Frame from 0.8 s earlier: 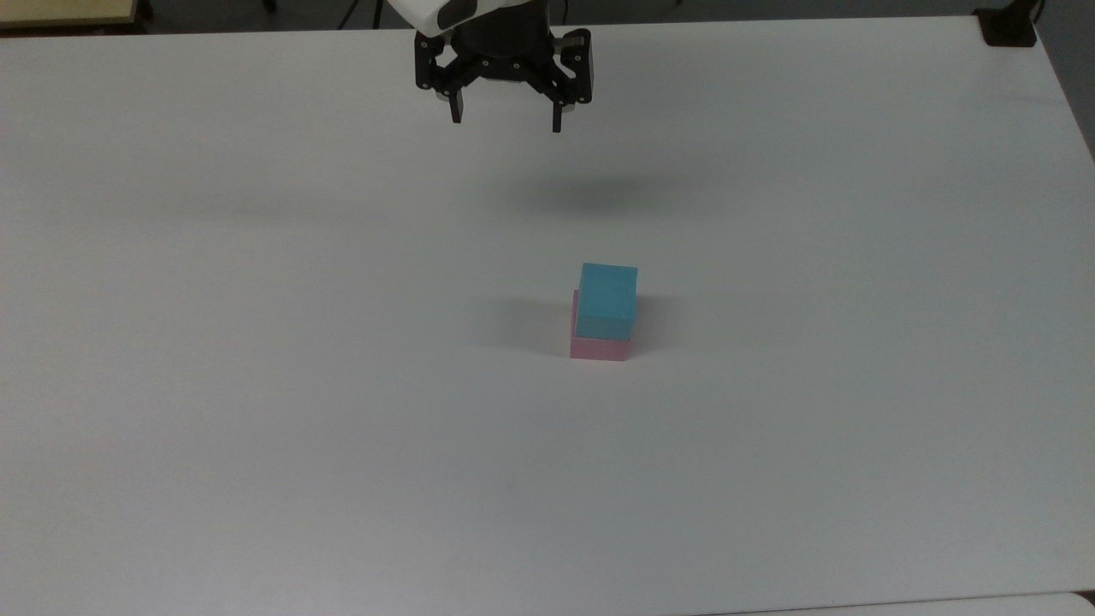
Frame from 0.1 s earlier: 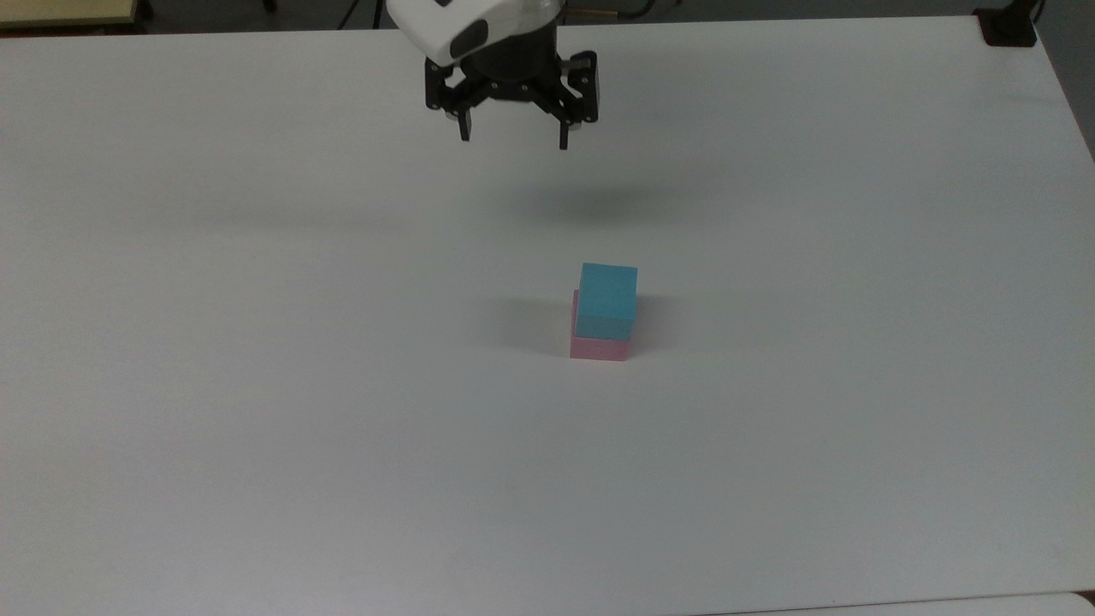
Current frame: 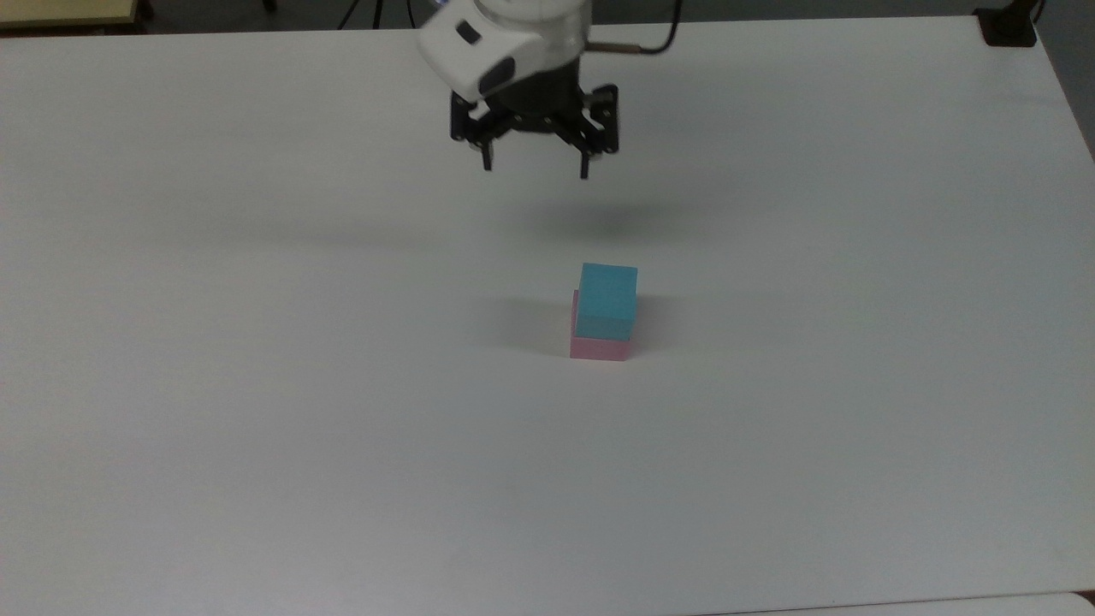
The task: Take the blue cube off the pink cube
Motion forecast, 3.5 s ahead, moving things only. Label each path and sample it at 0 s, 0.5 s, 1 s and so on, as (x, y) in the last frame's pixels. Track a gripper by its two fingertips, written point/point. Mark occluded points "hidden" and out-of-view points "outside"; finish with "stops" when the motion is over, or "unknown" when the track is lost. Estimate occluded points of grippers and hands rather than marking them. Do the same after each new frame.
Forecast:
blue cube: (607, 301) (603, 304) (600, 306) (597, 308) (502, 313) (393, 330) (387, 318) (387, 318)
gripper: (491, 164)/(578, 171) (559, 251)/(637, 267) (575, 286)/(631, 300) (579, 290)/(627, 301) (500, 297)/(549, 307) (361, 304)/(426, 316) (372, 296)/(452, 308) (440, 192)/(527, 206)

